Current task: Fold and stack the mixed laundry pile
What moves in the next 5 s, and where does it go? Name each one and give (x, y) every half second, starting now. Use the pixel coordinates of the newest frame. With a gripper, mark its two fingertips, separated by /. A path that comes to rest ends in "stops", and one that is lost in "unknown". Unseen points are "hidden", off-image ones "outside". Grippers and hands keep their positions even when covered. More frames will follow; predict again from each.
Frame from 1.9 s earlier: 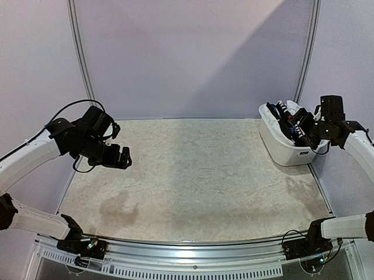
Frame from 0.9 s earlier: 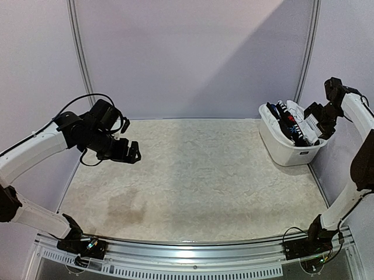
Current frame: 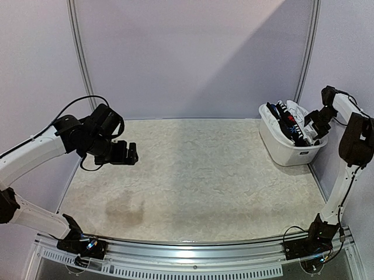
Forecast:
white t-shirt with dark green sleeves: (302, 124) (302, 124) (305, 120) (301, 104) (268, 86) (217, 102) (186, 121) (188, 136) (195, 158) (200, 173) (200, 173)
robot's left gripper: (114, 160)/(138, 159) (113, 161)/(137, 161) (114, 162)/(138, 162) (115, 161)/(140, 162) (115, 160)/(140, 161) (110, 157)/(134, 159) (112, 159)/(135, 162) (123, 155)/(145, 158) (132, 162)/(153, 168) (159, 180)/(178, 194) (192, 186)/(207, 203)
robot's right gripper: (306, 126)/(315, 138) (310, 134)/(310, 135) (311, 114)/(312, 114) (305, 77)/(305, 77) (284, 33)/(285, 33) (226, 38)/(226, 38) (183, 58)/(183, 58) (208, 59)/(209, 59) (221, 128)/(240, 127) (239, 144)/(256, 145) (250, 149)/(267, 150)

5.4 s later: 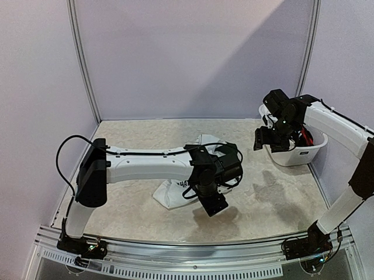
robot's left gripper: (205, 194)/(217, 212) (209, 194)/(220, 211) (210, 198)/(216, 207) (210, 196)/(210, 196) (169, 166)/(169, 166) (132, 170)/(136, 168) (160, 159)/(174, 164) (213, 192)/(220, 201) (209, 198)/(214, 205) (210, 199)/(210, 199) (212, 158)/(212, 158)
robot's right gripper: (255, 148)/(272, 151) (257, 150)/(274, 152) (258, 148)/(276, 151) (259, 149)/(276, 152) (258, 152)/(276, 155) (253, 151)/(270, 155) (245, 153)/(261, 157) (249, 160)/(266, 164) (255, 164)/(272, 167) (255, 164)/(272, 168) (259, 163)/(276, 166)

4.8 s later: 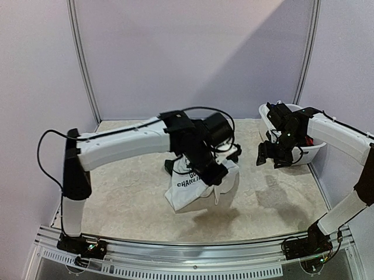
white t-shirt with dark green sleeves: (200, 172) (191, 164) (189, 169) stops
robot's left gripper: (218, 183)/(218, 183) (149, 149)/(149, 149) (129, 176)/(137, 172) (134, 179)/(146, 182) (140, 194)/(149, 197) (146, 196)/(152, 199) (151, 189)/(157, 192) (150, 189)/(155, 191) (149, 189)/(154, 192) (155, 190)/(156, 190) (151, 182)/(152, 182)
robot's right gripper: (257, 164)/(274, 167) (259, 162)/(277, 165) (250, 155)/(267, 159) (247, 155)/(263, 159) (252, 166)/(268, 171) (257, 170)/(274, 175) (258, 171)/(275, 176) (258, 170)/(274, 175) (257, 169)/(274, 174) (257, 168)/(274, 174) (254, 166)/(270, 172)

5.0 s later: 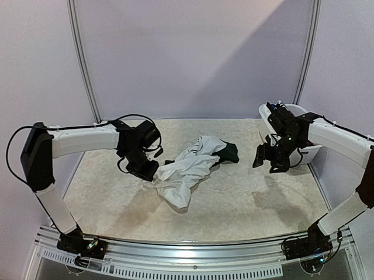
white t-shirt with dark green sleeves: (189, 170) (181, 167) (174, 169) (174, 169) (174, 169) (171, 159) (170, 146) (166, 141) (173, 155) (181, 177) (181, 205)
robot's left gripper: (151, 180)/(151, 180) (125, 161)/(125, 161) (115, 166)/(115, 166) (113, 170)/(113, 170) (113, 168)/(113, 168) (100, 140)/(101, 140) (81, 118)/(81, 118) (73, 106)/(73, 106) (29, 64)/(29, 63) (97, 129)/(98, 129) (110, 158)/(110, 158)
robot's right gripper: (253, 166)/(270, 171) (234, 150)/(248, 157) (219, 152)/(231, 158) (222, 164)/(232, 168) (225, 163)/(225, 163) (231, 120)/(231, 120) (250, 111)/(250, 111) (259, 97)/(259, 97) (299, 66)/(300, 66) (259, 136)/(259, 136) (248, 155)/(248, 155)

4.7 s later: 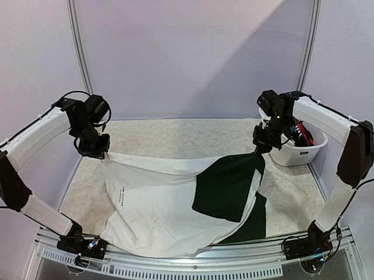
robot's left gripper: (103, 157)/(103, 157) (111, 157)/(112, 157) (112, 155)/(113, 155) (113, 160)/(113, 160) (113, 163)/(113, 163) stops
robot's right gripper: (255, 154)/(255, 154) (246, 151)/(249, 152) (247, 149)/(260, 153) (240, 181)/(253, 185) (234, 190)/(247, 195) (233, 195)/(245, 199) (233, 201)/(246, 205) (229, 209)/(242, 213) (231, 212)/(243, 216) (229, 206)/(236, 208) (234, 207)/(234, 207)

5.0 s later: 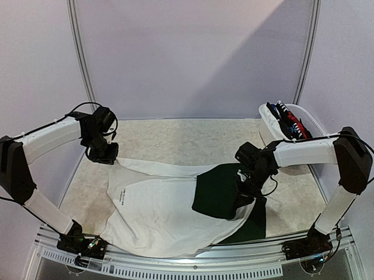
white t-shirt with dark green sleeves: (181, 206) (180, 204) (179, 201) (176, 189) (183, 165) (200, 138) (188, 153) (174, 184) (171, 194) stops
robot's left gripper: (112, 163)/(112, 163) (109, 156)/(109, 156) (102, 140)/(102, 140) (95, 127)/(96, 127) (81, 109)/(81, 108) (54, 87)/(54, 87) (92, 81)/(92, 81) (104, 143)/(122, 138) (96, 143)/(116, 138) (101, 159)/(121, 155) (108, 166)/(127, 163)
robot's right gripper: (234, 207)/(234, 207) (232, 181)/(232, 181) (237, 144)/(237, 144) (241, 112)/(241, 112) (264, 60)/(264, 60) (324, 5)/(324, 5) (272, 8)/(272, 8) (222, 110)/(239, 118) (228, 106)/(246, 114) (234, 140)/(252, 147) (214, 154)/(232, 158)

